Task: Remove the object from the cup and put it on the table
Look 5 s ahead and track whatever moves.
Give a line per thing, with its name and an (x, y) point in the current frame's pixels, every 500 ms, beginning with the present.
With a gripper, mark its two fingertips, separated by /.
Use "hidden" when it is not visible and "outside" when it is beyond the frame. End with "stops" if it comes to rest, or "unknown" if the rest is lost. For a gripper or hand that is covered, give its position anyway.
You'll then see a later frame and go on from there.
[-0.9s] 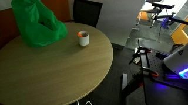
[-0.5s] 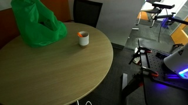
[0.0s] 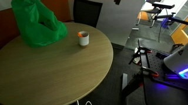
orange marker: (83, 39) (83, 39) (83, 39) (83, 39) (83, 39) (83, 39) (83, 39) (83, 39) (82, 38) (81, 34) (80, 29)
gripper: (115, 2)/(117, 4) (97, 18)/(97, 23) (92, 19)/(92, 25) (90, 21)/(90, 27) (88, 28)/(88, 32) (84, 32)/(84, 34) (83, 34)/(83, 36) (82, 36)/(82, 38) (81, 36)/(81, 38) (79, 30)/(79, 31) (79, 27)/(80, 28)

